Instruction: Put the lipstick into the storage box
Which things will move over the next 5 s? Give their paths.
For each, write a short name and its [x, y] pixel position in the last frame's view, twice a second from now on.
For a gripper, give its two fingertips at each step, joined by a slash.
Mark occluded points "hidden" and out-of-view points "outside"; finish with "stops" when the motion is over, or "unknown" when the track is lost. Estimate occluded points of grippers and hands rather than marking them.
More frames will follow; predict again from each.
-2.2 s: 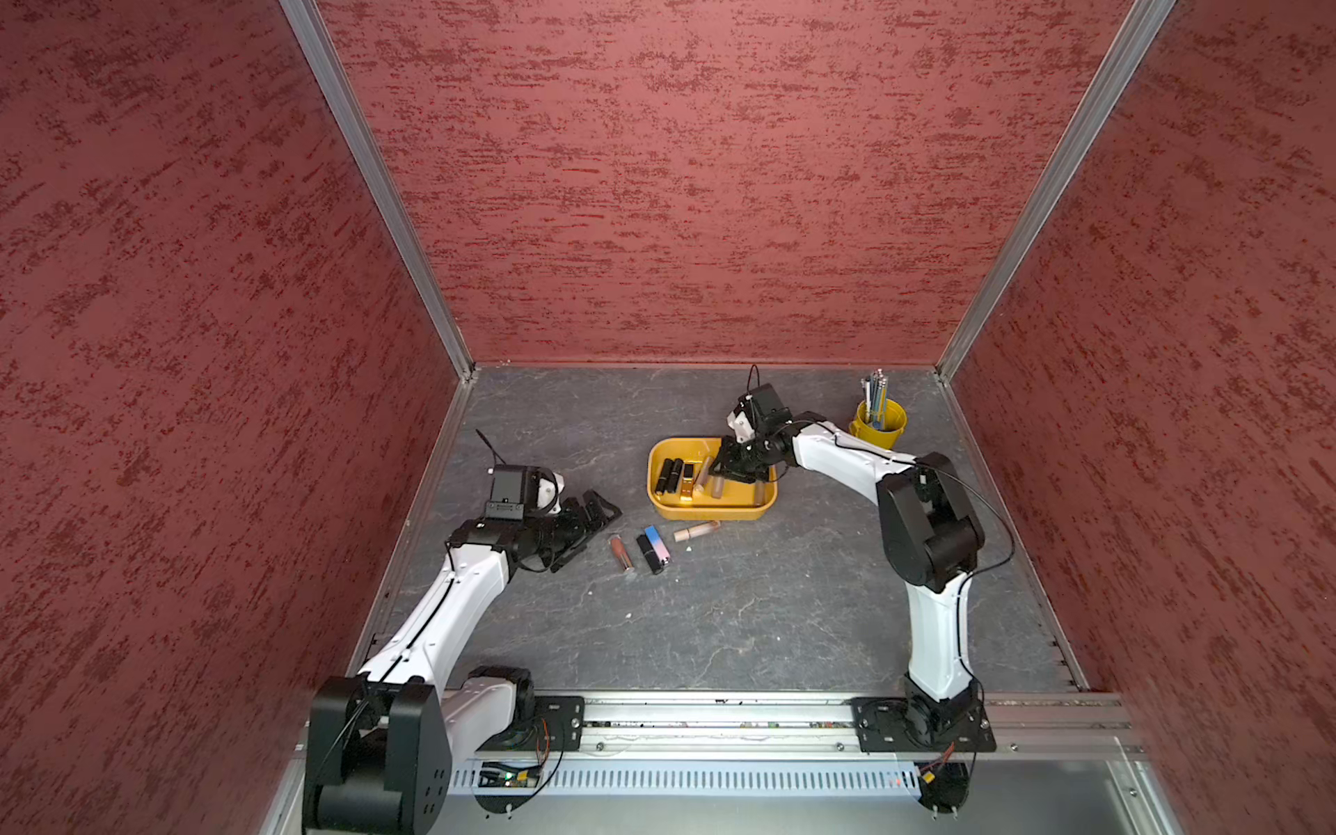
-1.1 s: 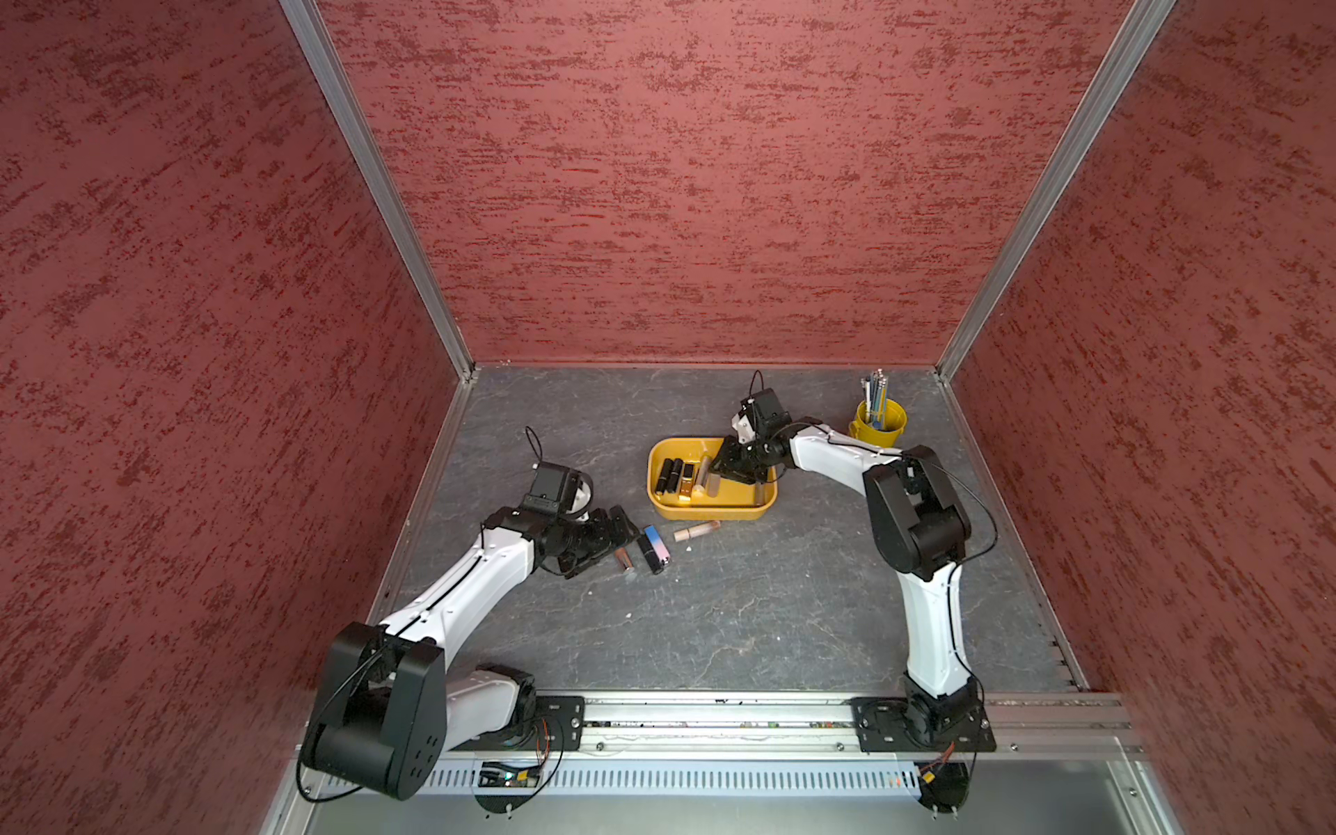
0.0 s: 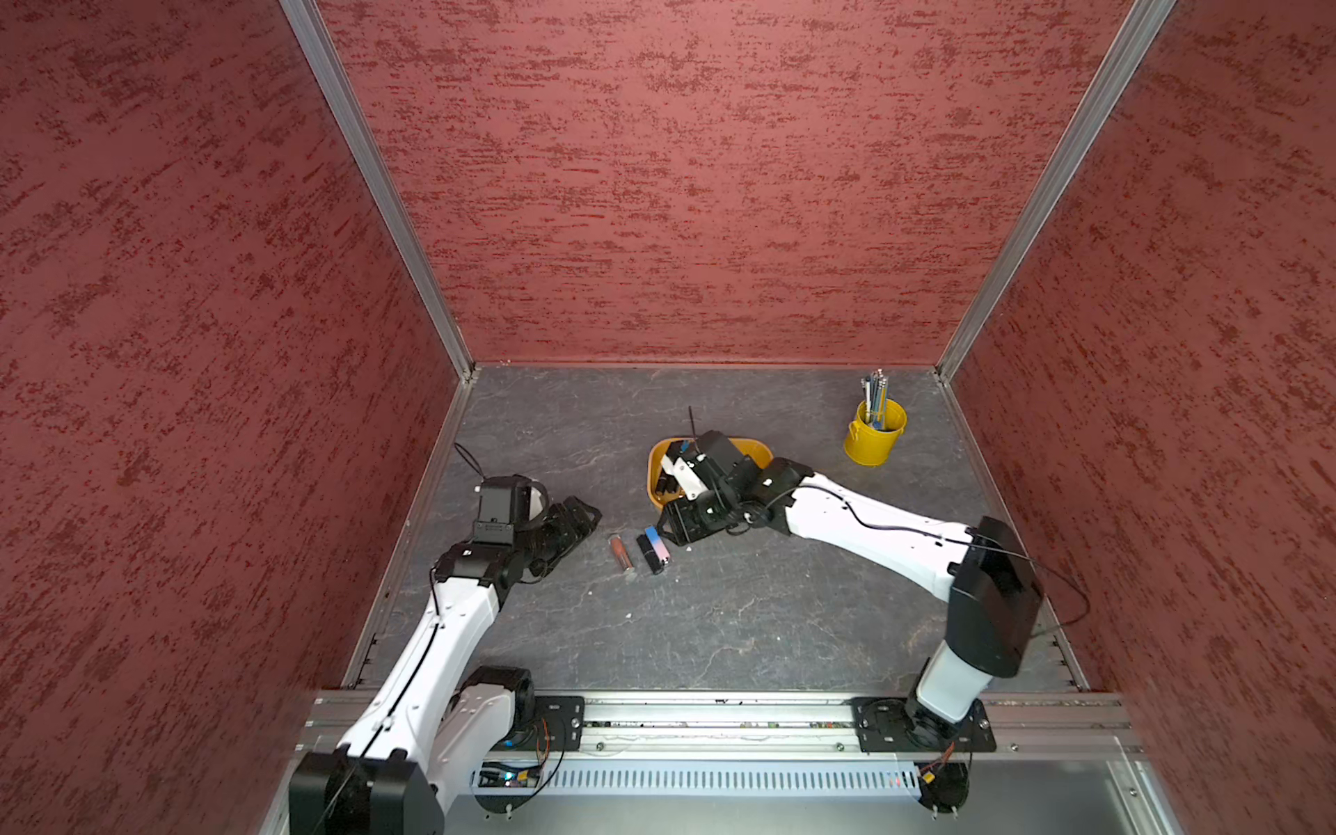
red-brown lip gloss tube: [622, 555] hidden hidden hidden hidden hidden [634, 524] [665, 507] [719, 481] [737, 466] [731, 473]
robot's left gripper: [570, 543]/[600, 515] [541, 549]/[570, 516] [533, 550]/[562, 517] [532, 550]/[561, 517] [531, 550]/[561, 516] [531, 550]/[561, 516] [546, 527]/[576, 499] [585, 512]/[610, 494] [652, 514]/[683, 507] [672, 522]/[708, 519] [661, 529]/[700, 524]
robot's right gripper: [659, 530]/[683, 521] [611, 562]/[635, 547] [616, 568]/[639, 552] [613, 567]/[632, 553] [619, 564]/[629, 556] [625, 565]/[635, 557] [642, 532]/[652, 527] [662, 521]/[672, 518] [705, 486]/[715, 485] [730, 469]/[741, 470] [724, 473]/[734, 473]

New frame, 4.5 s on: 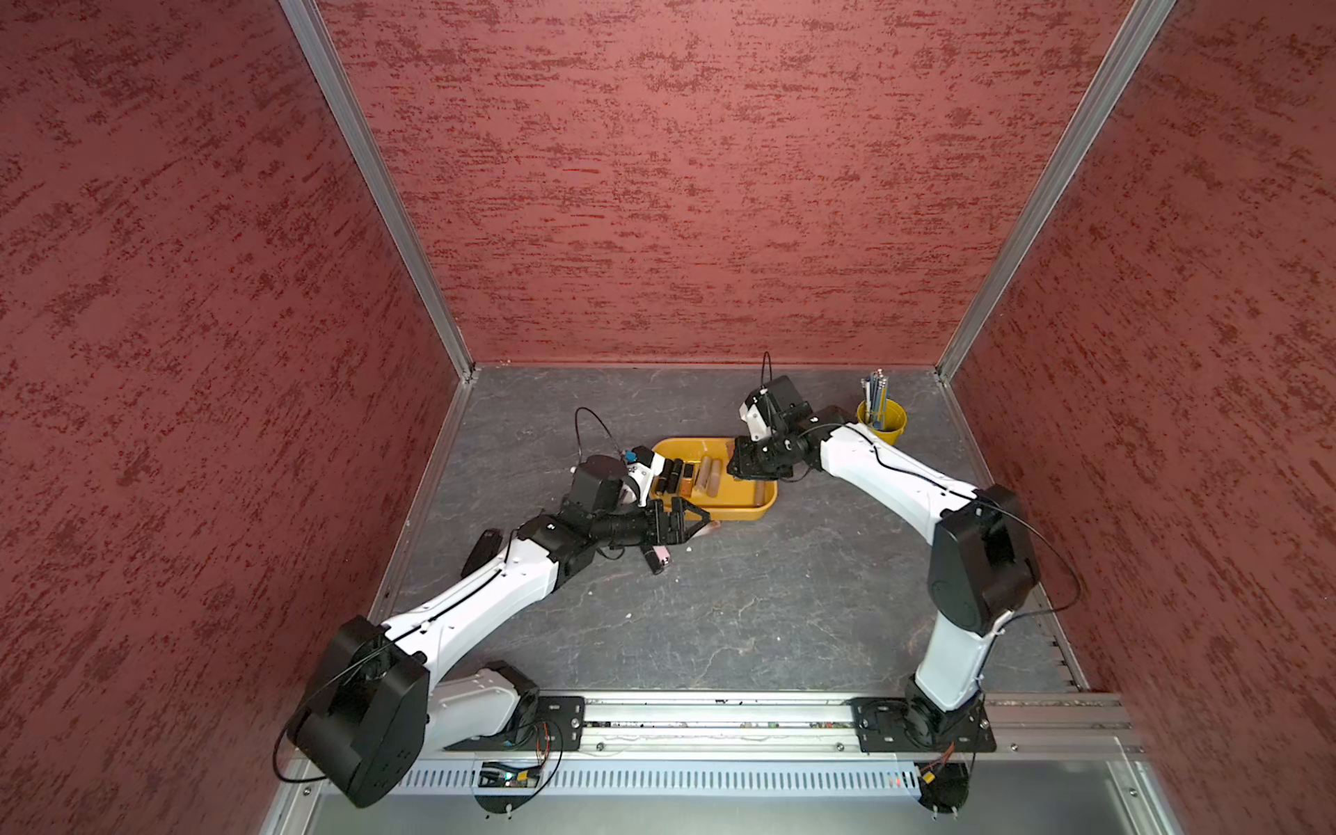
robot's left gripper: [673, 521]/[708, 518] [662, 528]/[701, 523] [653, 535]/[695, 529] [651, 536]/[692, 529] [649, 535]/[691, 527] [647, 536]/[688, 526] [627, 541]/[665, 521] [611, 543]/[642, 516] [593, 554]/[621, 524] [586, 557]/[613, 526] [583, 560]/[610, 528]
robot's right gripper: [730, 469]/[741, 470] [724, 472]/[735, 473] [724, 481]/[734, 482] [723, 481]/[735, 483] [720, 478]/[734, 480] [722, 462]/[740, 465] [726, 469]/[744, 471] [684, 517]/[703, 513] [662, 563]/[682, 553] stops

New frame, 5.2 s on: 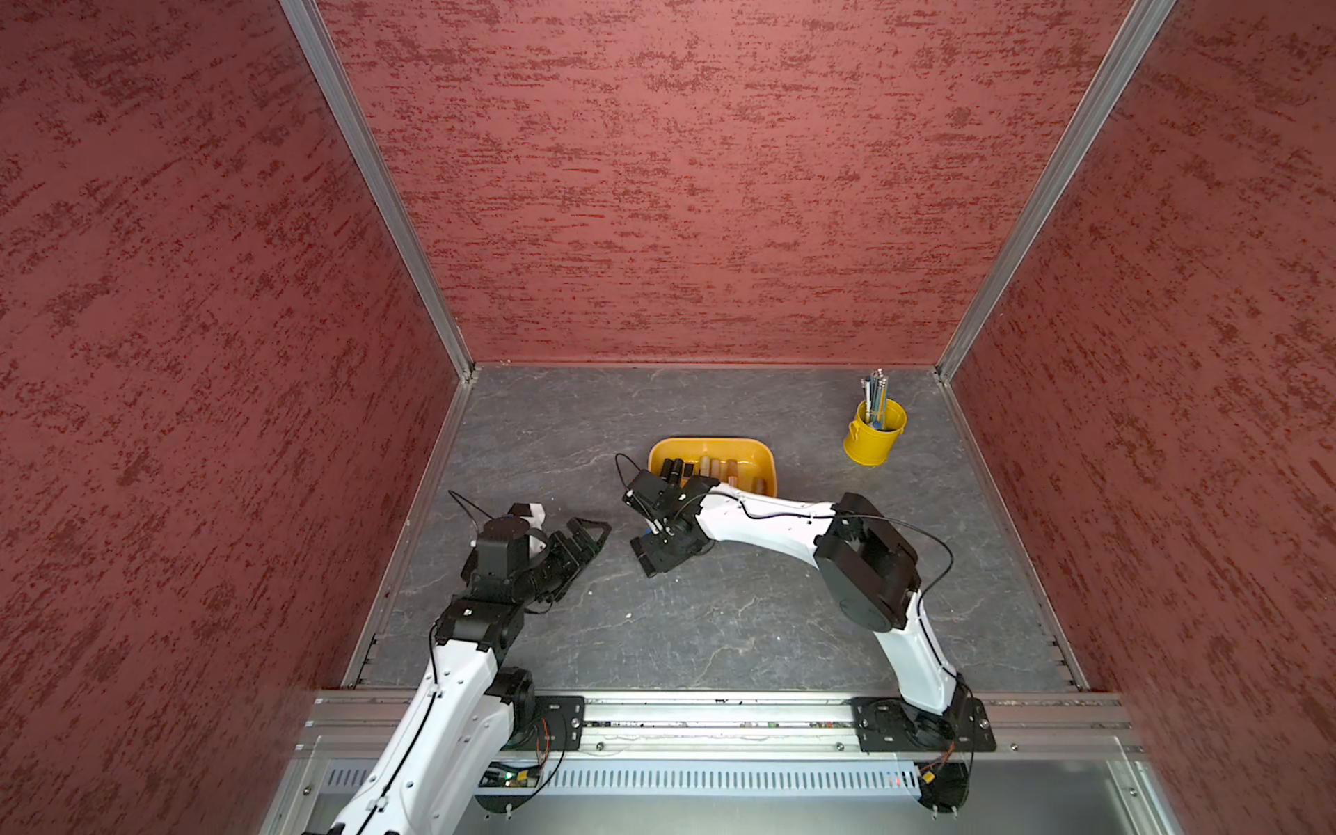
blue and pink lipstick: hidden hidden hidden hidden [660, 509] [676, 494] [695, 480] hidden hidden hidden hidden
robot's left gripper: [582, 560]/[609, 528] [580, 561]/[606, 528] [577, 564]/[603, 531] [580, 563]/[605, 530] [585, 541]/[608, 514] [610, 528]/[633, 508] [636, 519]/[661, 502] [666, 511]/[698, 499] [679, 510]/[718, 505] [661, 517]/[703, 513] [650, 520]/[693, 515]
robot's right gripper: [661, 560]/[675, 551] [660, 558]/[671, 551] [658, 557]/[667, 551] [658, 551]/[668, 545] [663, 529]/[673, 526] [676, 514]/[686, 513] [708, 490]/[718, 490] [739, 482]/[749, 481] stops

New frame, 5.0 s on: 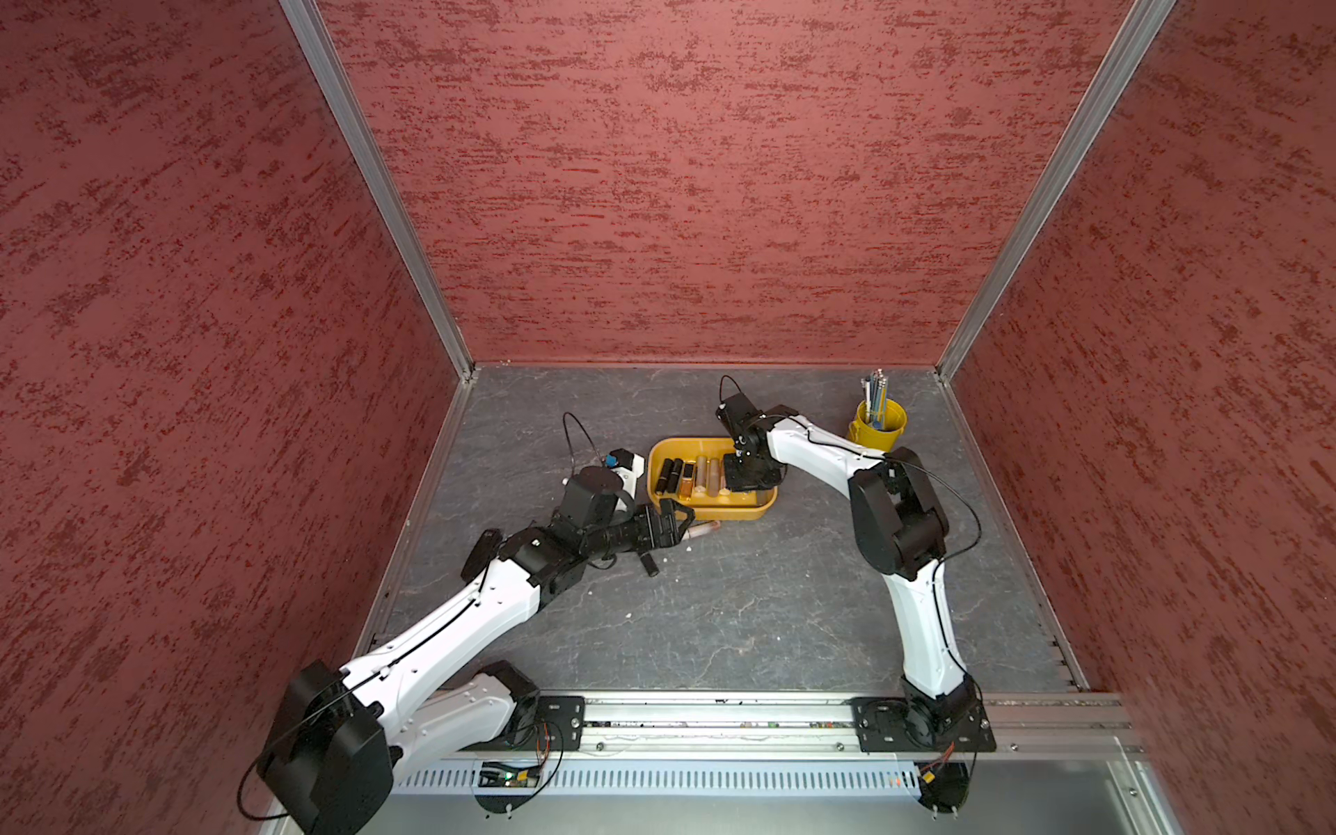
robot's left gripper: [650, 520]/[693, 515] [646, 521]/[688, 514] [632, 524]/[673, 514] [597, 532]/[636, 516] [572, 554]/[612, 531] [548, 585]/[587, 550] [543, 590]/[580, 552] [544, 592]/[580, 553] [545, 591]/[580, 552] [549, 588]/[583, 550] [581, 552]/[608, 526]
robot's right gripper: [739, 486]/[755, 485] [735, 469]/[758, 468] [724, 464]/[758, 465] [673, 517]/[706, 507] [646, 570]/[678, 555] [641, 570]/[670, 556] [638, 563]/[660, 552] [640, 564]/[657, 554] [644, 562]/[654, 555] [639, 563]/[648, 557] [651, 521]/[661, 518]

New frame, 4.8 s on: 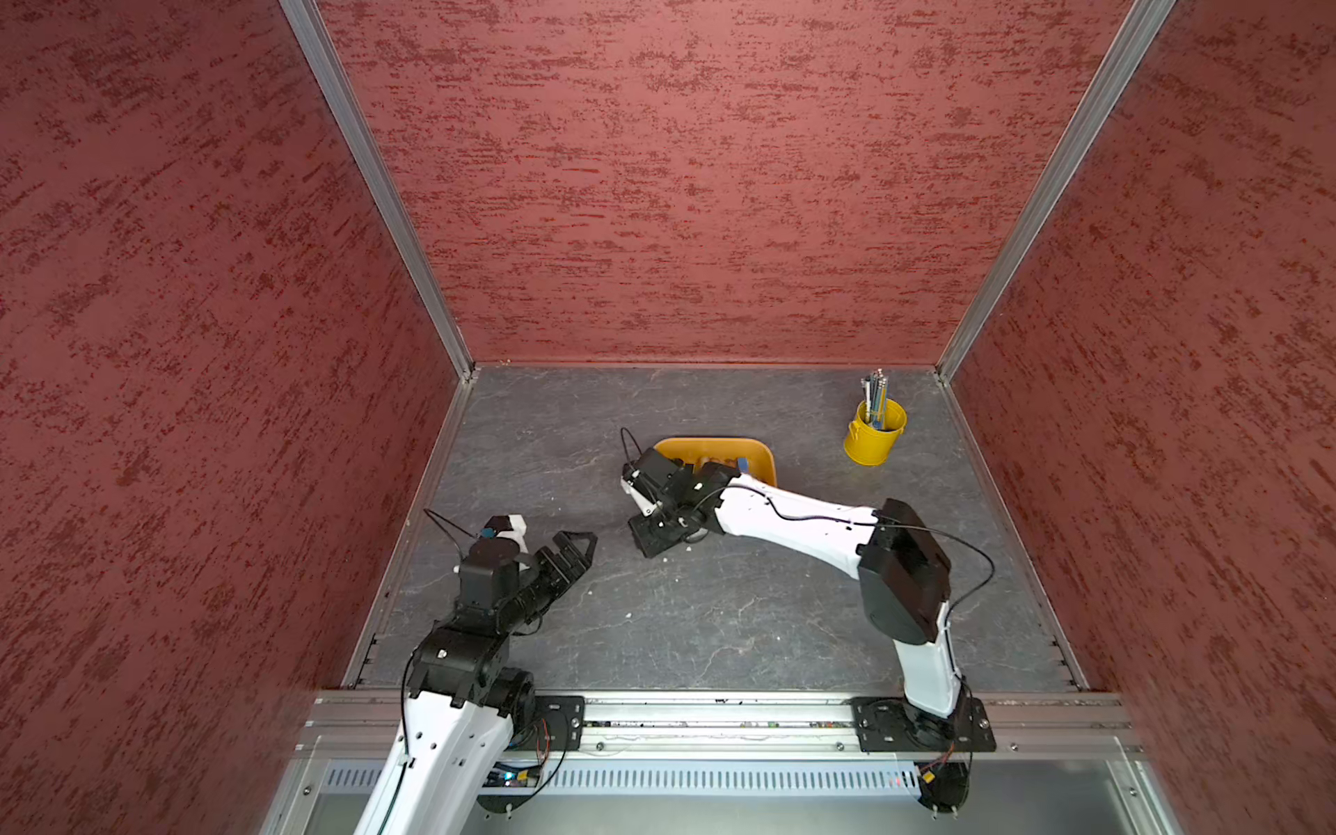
robot's left gripper: [564, 570]/[595, 538] [602, 528]/[623, 508] [629, 502]/[652, 487] [660, 484]/[688, 472] [664, 485]/[691, 475] [658, 487]/[687, 478] [646, 487]/[677, 478] [642, 488]/[673, 479] [642, 488]/[673, 479] [643, 492]/[675, 484] [668, 523]/[709, 536]
robot's right gripper: [640, 542]/[650, 537] [665, 503]/[674, 501] [708, 473]/[718, 471] [741, 467]/[752, 466] [737, 470]/[747, 469] [724, 474]/[734, 474] [718, 474]/[730, 476] [716, 473]/[732, 475] [715, 472]/[733, 475] [714, 470]/[737, 473] [733, 455]/[760, 459]

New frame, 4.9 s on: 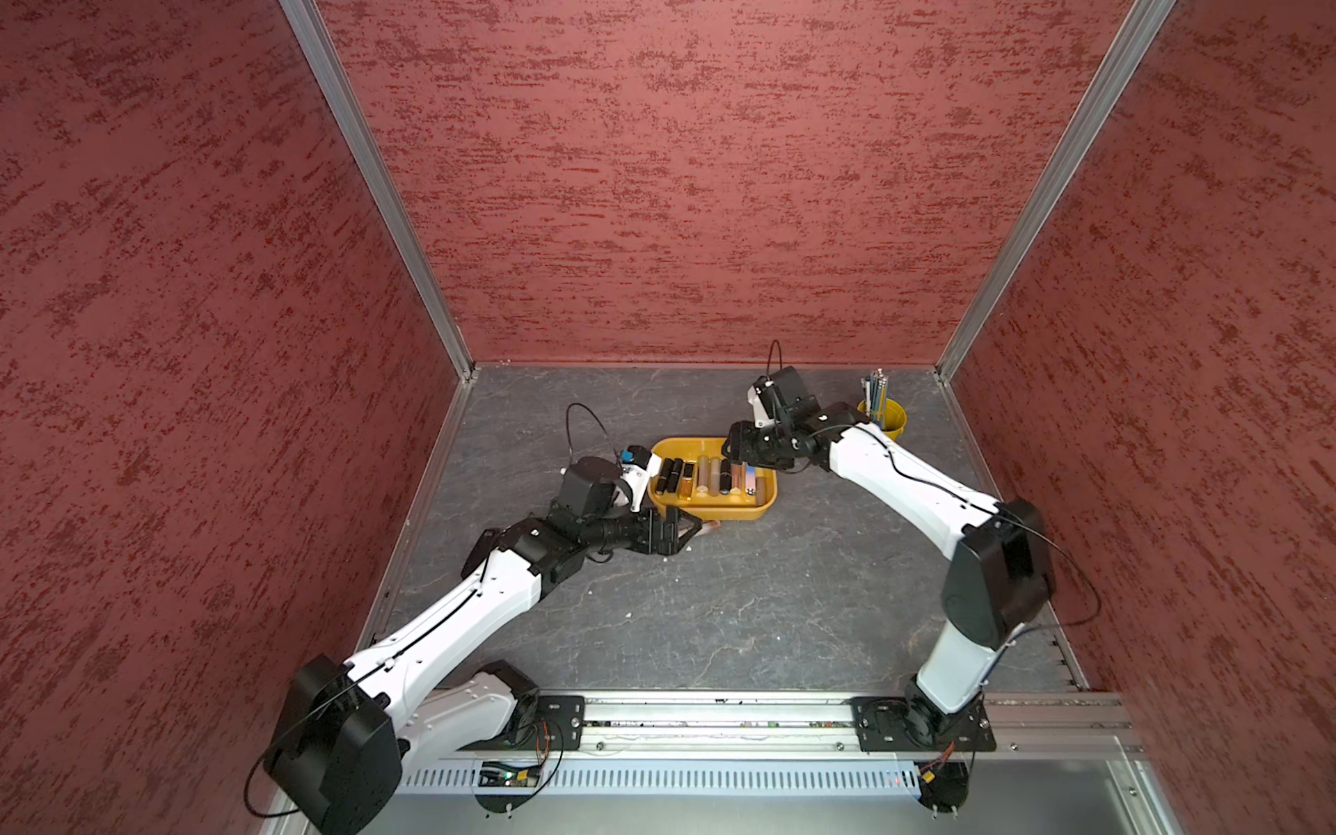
robot's left gripper: [660, 518]/[700, 525] [675, 553]/[719, 578] [665, 550]/[709, 575] [661, 540]/[702, 565] [666, 531]/[705, 557] [674, 522]/[712, 550] [683, 531]/[713, 555] [682, 534]/[706, 552] [682, 538]/[700, 551] [687, 542]/[696, 549] [683, 554]/[691, 559]
robot's right gripper: [725, 450]/[751, 454] [760, 498]/[788, 502] [753, 506]/[782, 509] [754, 502]/[783, 506] [755, 501]/[783, 505] [756, 500]/[784, 504] [756, 501]/[784, 506] [757, 502]/[785, 507] [758, 500]/[787, 505] [760, 498]/[789, 503] [766, 492]/[795, 498]

